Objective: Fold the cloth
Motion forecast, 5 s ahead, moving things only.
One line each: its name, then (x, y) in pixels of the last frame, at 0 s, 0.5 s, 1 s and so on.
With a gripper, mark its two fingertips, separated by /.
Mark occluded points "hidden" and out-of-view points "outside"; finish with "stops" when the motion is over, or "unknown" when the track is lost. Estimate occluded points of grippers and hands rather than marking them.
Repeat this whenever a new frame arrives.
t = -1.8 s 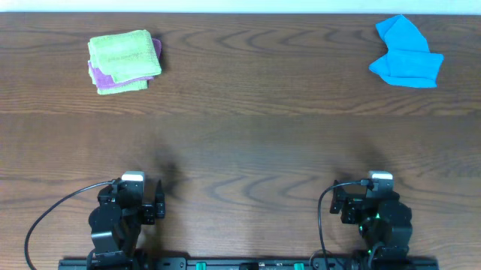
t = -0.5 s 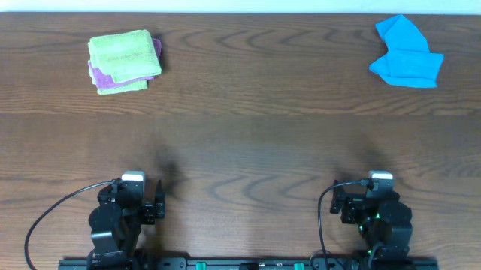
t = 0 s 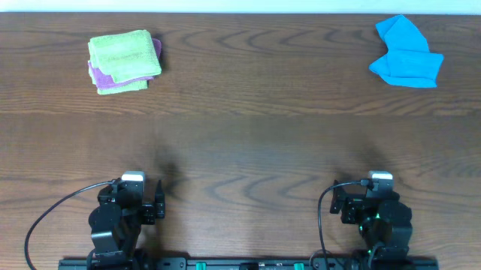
robot's right gripper: (336, 183)/(374, 185) (350, 146)/(391, 148) (355, 142)/(396, 143) (367, 149)/(409, 160) (383, 117)/(428, 130) (399, 108)/(443, 119) (374, 108)/(410, 120) (378, 93)/(415, 103) (398, 104)/(432, 118) (407, 74)/(441, 86) (397, 60)/(428, 71)

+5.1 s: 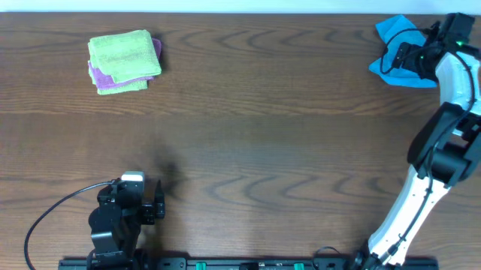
blue cloth: (406, 55) (406, 55) (406, 55) (402, 53) (399, 52) (397, 39) (387, 66) (407, 157) (353, 138) (299, 119) (299, 119)
robot's right gripper: (395, 60)/(427, 71) (392, 64)/(422, 74) (396, 54)/(423, 63) (400, 65)/(400, 65) (392, 63)/(392, 63) (419, 21)/(419, 21) (413, 65)/(413, 65) (435, 159)/(435, 159) (320, 98)/(352, 90) (323, 119)/(370, 104) (329, 130)/(329, 130)

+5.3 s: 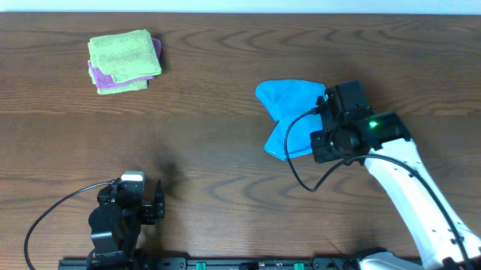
robot's left gripper: (121, 179)/(159, 182) (121, 179)/(159, 182) (121, 179)/(159, 182) (121, 179)/(159, 182) (121, 179)/(159, 182) (119, 179)/(157, 182) (111, 185)/(150, 184) (124, 180)/(161, 183) (170, 156)/(200, 186) (191, 174)/(212, 217) (201, 187)/(214, 230)
robot's right gripper: (322, 147)/(322, 147) (324, 142)/(324, 142) (319, 142)/(319, 142) (332, 163)/(332, 163) (339, 152)/(339, 152) (351, 120)/(351, 120) (381, 172)/(381, 172) (375, 185)/(385, 186) (357, 179)/(401, 183) (349, 182)/(391, 182) (343, 186)/(384, 184)

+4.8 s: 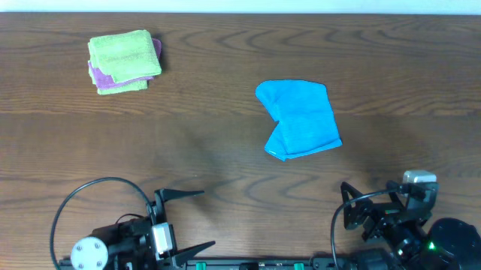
robot's left gripper: (204, 193)/(214, 240) (185, 168)/(206, 198) (209, 155)/(226, 174) (250, 141)/(269, 150) (246, 142)/(267, 140) (255, 150)/(273, 148) (268, 154)/(286, 152) (268, 158)/(286, 156) (267, 156)/(284, 154) (265, 157)/(283, 154) (270, 159)/(286, 158)
robot's right gripper: (344, 184)/(385, 183) (342, 187)/(384, 183) (340, 180)/(382, 176) (345, 180)/(388, 178) (351, 163)/(396, 168) (349, 152)/(394, 158) (357, 145)/(381, 149) (346, 140)/(346, 140) (328, 139)/(328, 139) (322, 139)/(322, 139) (327, 139)/(327, 139)

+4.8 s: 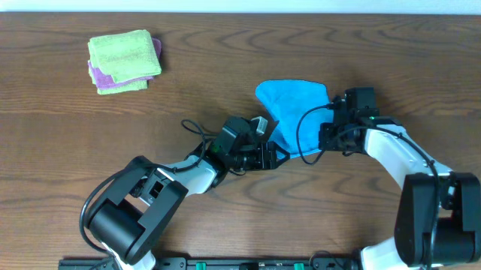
robot's left gripper: (273, 157)/(289, 156) (268, 159)/(284, 157) (266, 157)/(283, 156) (260, 151)/(277, 149) (262, 152)/(276, 149) (264, 151)/(276, 149) (271, 150)/(279, 148) (266, 145)/(267, 144) (261, 154)/(261, 154) (265, 143)/(266, 143) (269, 148)/(269, 148)
robot's right gripper: (323, 140)/(323, 140) (328, 139)/(328, 139) (325, 144)/(325, 144) (327, 153)/(327, 153) (328, 153)/(328, 153) (328, 153)/(328, 153) (328, 153)/(328, 153) (328, 153)/(328, 153) (324, 153)/(324, 153) (320, 157)/(320, 157) (316, 158)/(316, 158)

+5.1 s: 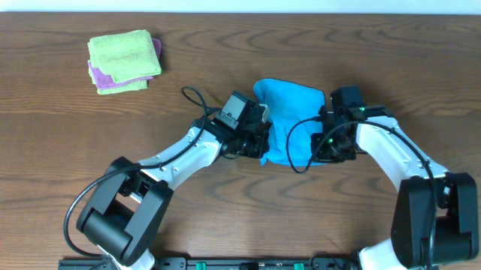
blue cloth: (292, 122) (291, 123) (291, 124) (290, 126) (289, 127) (289, 127) (291, 129) (295, 134) stops
robot's left gripper: (268, 148)/(268, 148) (264, 146)/(265, 146) (255, 153)/(256, 153) (255, 154)/(255, 154) (252, 152)/(253, 152) (252, 152)/(253, 152) (245, 149)/(260, 157) (237, 146)/(265, 163) (237, 149)/(265, 165) (242, 135)/(271, 152) (216, 128)/(251, 139)
robot's right gripper: (316, 158)/(316, 158) (318, 159)/(318, 159) (318, 159)/(318, 159) (307, 165)/(307, 165) (309, 174)/(309, 174) (309, 172)/(309, 172) (312, 175)/(312, 175) (329, 181)/(329, 181) (340, 180)/(340, 180) (335, 165)/(335, 165) (322, 148)/(322, 148)

